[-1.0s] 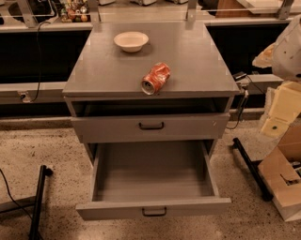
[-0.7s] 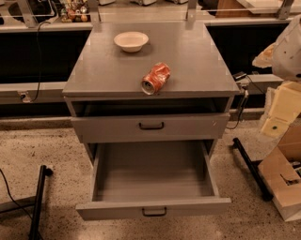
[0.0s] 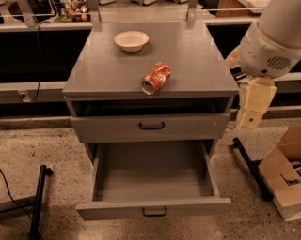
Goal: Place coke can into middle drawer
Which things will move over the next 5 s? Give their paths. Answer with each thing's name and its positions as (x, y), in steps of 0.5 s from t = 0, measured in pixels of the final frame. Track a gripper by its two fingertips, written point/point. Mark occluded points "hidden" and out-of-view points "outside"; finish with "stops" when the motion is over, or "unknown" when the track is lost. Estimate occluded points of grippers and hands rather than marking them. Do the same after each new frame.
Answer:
crushed red coke can: (156, 78) (156, 78) (156, 78) (156, 78) (156, 78) (156, 78) (156, 78) (156, 79) (157, 79) (164, 77) (181, 74)
robot gripper: (224, 65)/(245, 129) (190, 66)/(215, 128) (174, 67)/(203, 127) (170, 63)/(206, 117) (162, 53)/(204, 98) (147, 60)/(193, 95) (132, 67)/(182, 92) (137, 80)/(173, 94) (144, 88)/(165, 95) (150, 81)/(167, 93) (162, 75)/(177, 91)

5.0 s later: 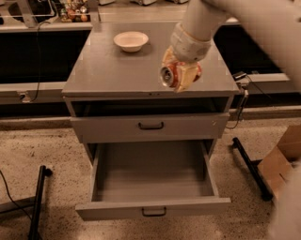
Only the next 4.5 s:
crushed red coke can: (181, 74) (194, 96) (190, 115) (177, 132) (171, 135) (165, 140) (158, 152) (164, 164) (170, 171) (169, 171)
robot gripper: (162, 75)/(177, 91) (177, 92)/(185, 111) (174, 109)/(179, 128) (163, 126)/(166, 142) (157, 127)/(159, 143) (151, 134)/(153, 149) (146, 146)/(147, 161) (152, 157)/(153, 171) (159, 164)/(159, 178) (158, 164)/(158, 178)

